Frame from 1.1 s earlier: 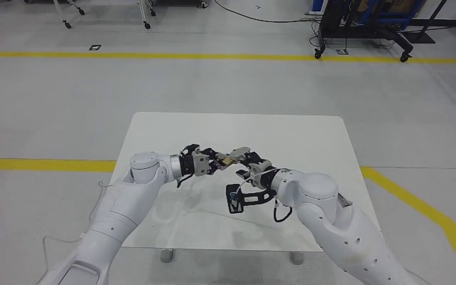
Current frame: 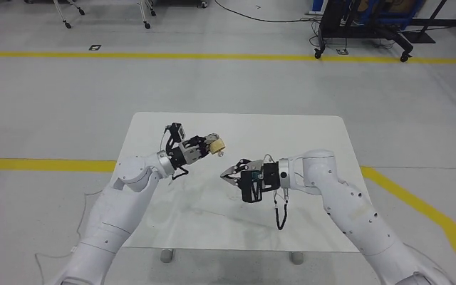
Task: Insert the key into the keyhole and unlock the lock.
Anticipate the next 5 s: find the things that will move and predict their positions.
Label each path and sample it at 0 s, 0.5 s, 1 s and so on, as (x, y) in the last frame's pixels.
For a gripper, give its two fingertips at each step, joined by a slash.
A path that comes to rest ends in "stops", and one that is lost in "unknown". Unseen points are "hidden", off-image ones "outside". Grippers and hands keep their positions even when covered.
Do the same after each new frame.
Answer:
brass padlock: (215, 144) (219, 147) (219, 146) (219, 146) (220, 146) (222, 146) (222, 146) (222, 145) (221, 149) (220, 153) (221, 161)
small silver key: (220, 153) (225, 153) (226, 152) (223, 155) (225, 154) (227, 153) (227, 154) (230, 153) (226, 157) (221, 163) (219, 172)
robot's left gripper: (219, 137)/(219, 137) (223, 141)/(223, 141) (225, 143)/(225, 143) (223, 139)/(223, 139) (226, 139)/(225, 139) (226, 139)/(226, 139) (228, 141)/(228, 140) (226, 138)/(226, 138) (224, 138)/(224, 137) (223, 136)/(223, 136) (231, 158)/(231, 158)
robot's right gripper: (220, 177)/(220, 176) (220, 166)/(220, 165) (221, 159)/(221, 159) (229, 170)/(231, 152) (227, 165)/(231, 147) (225, 159)/(226, 153) (224, 155)/(224, 155) (228, 155)/(228, 155) (231, 152)/(231, 152) (231, 169)/(247, 136) (256, 169)/(285, 122)

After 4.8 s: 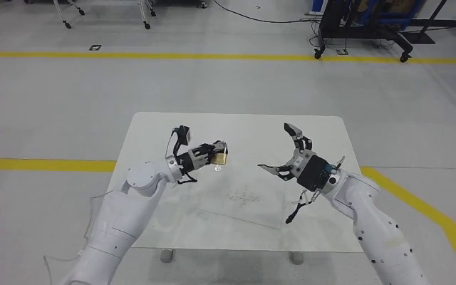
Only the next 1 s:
brass padlock: (219, 155) (223, 170) (226, 185)
small silver key: (217, 167) (223, 180) (228, 194)
robot's left gripper: (227, 145)/(227, 145) (230, 174)/(230, 174) (221, 186)/(241, 171)

